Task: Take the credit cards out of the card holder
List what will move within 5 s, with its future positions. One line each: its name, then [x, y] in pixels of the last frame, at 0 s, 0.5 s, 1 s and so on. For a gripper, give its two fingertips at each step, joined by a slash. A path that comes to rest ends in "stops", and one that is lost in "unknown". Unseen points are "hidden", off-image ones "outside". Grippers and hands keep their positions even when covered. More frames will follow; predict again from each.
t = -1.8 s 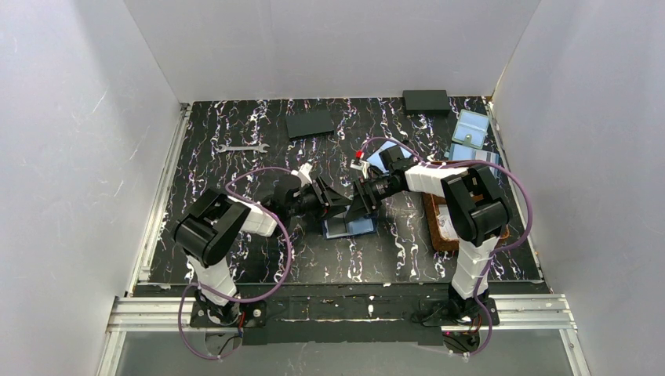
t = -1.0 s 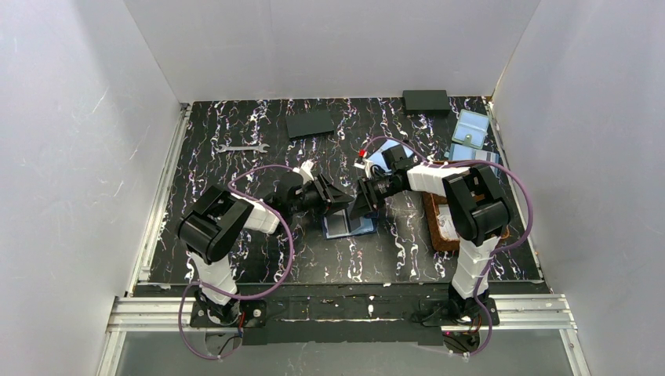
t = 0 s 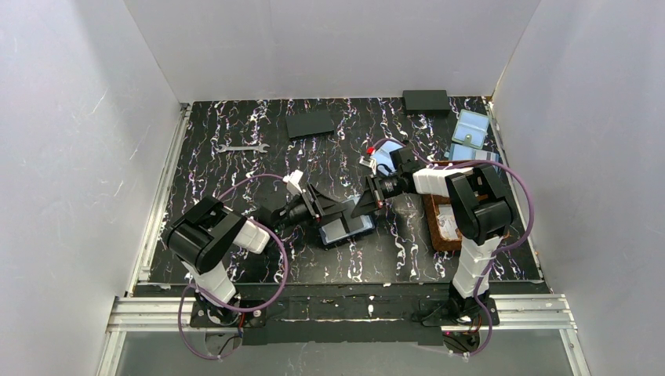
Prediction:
black credit card: [351, 219] [352, 217] [352, 219] [352, 221] [351, 222] [349, 223] [345, 225] [337, 226] [335, 222] [339, 210] [355, 208]
left gripper: [348, 208]/[343, 215] [344, 214]/[341, 220] [346, 215]/[343, 219] [347, 216]/[345, 219] [347, 217]/[344, 220] [345, 218]/[343, 221] [342, 219]/[340, 222] [332, 222]/[331, 224] [330, 219]/[329, 221] [333, 207]/[332, 209] [349, 203]/[348, 205]
right gripper: [351, 216]/[364, 215] [352, 217]/[365, 215] [353, 219]/[365, 216] [353, 220]/[366, 217] [353, 220]/[366, 217] [354, 220]/[366, 217] [355, 218]/[367, 216] [357, 221]/[368, 218] [363, 216]/[375, 214] [381, 207]/[398, 205] [391, 199]/[404, 211]

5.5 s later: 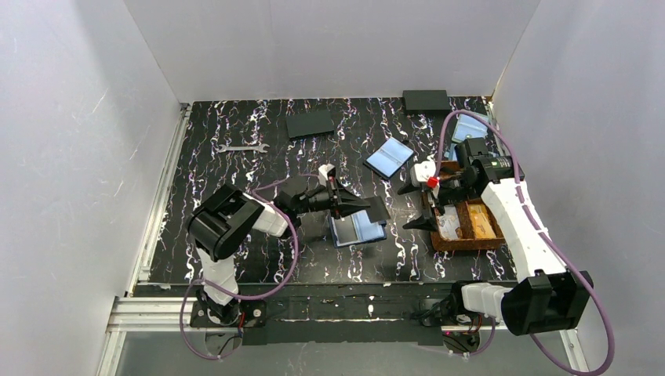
black credit card: [377, 209] [382, 203] [382, 199] [386, 197] [393, 196] [395, 198] [390, 206] [386, 213] [384, 217] [381, 217] [378, 211]
left gripper: [371, 204]/[371, 207] [376, 199]/[376, 202] [378, 195]/[378, 201] [371, 197]/[370, 205] [353, 202]/[350, 212] [340, 209]/[338, 213] [357, 216]/[355, 219] [371, 219]/[369, 223] [376, 217]/[375, 220] [379, 214]/[378, 218] [376, 209]/[375, 214]
right gripper: [398, 192]/[403, 226] [390, 192]/[397, 221] [386, 195]/[389, 208] [387, 196]/[388, 200] [396, 195]/[397, 198] [397, 194]/[398, 197] [392, 202]/[394, 205] [388, 209]/[391, 211] [385, 212]/[388, 215] [383, 215]/[386, 218] [380, 217]/[383, 221]

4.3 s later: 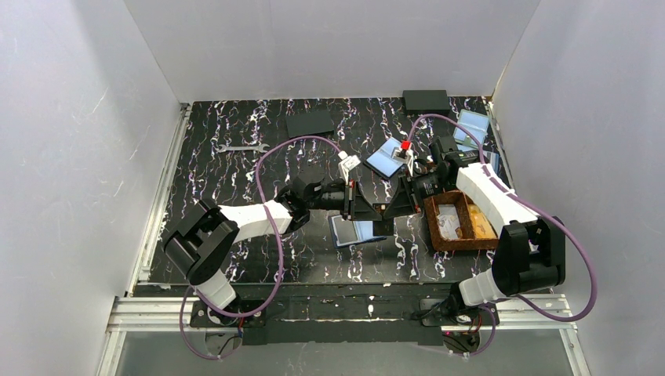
black credit card: [382, 219] [379, 213] [376, 208] [392, 194] [414, 176] [445, 163] [461, 158] [463, 161] [464, 167] [463, 172] [461, 175]
left gripper: [379, 215]/[378, 219] [377, 211]/[376, 215] [375, 207]/[374, 211] [360, 204]/[358, 208] [338, 203]/[336, 207] [318, 205]/[316, 208] [305, 203]/[302, 209] stops
right gripper: [383, 214]/[387, 217] [381, 216]/[384, 220] [378, 218]/[381, 222] [391, 203]/[394, 206] [412, 184]/[414, 187] [443, 171]/[446, 174] [461, 165]/[465, 168] [465, 166]/[469, 169] [463, 171]/[468, 174] [460, 175]/[465, 178] [457, 176]/[462, 179]

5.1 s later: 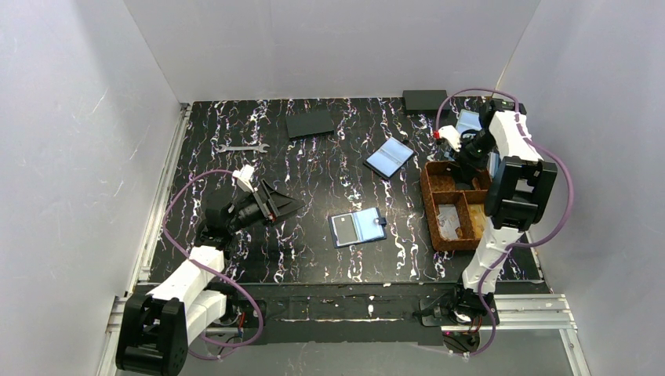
left gripper: [302, 201]/[298, 209] [299, 203]/[298, 212] [309, 209]/[304, 218] [329, 220]/[316, 229] [341, 225]/[323, 234] [343, 222]/[326, 231] [344, 221]/[329, 230] [345, 221]/[329, 229] [344, 220]/[328, 228] [341, 219]/[326, 228] [338, 219]/[324, 228]
right gripper: [456, 176]/[461, 179] [454, 179]/[461, 182] [461, 171]/[469, 173] [415, 200]/[427, 202] [381, 217]/[395, 218] [365, 217]/[379, 217] [354, 220]/[368, 218] stops

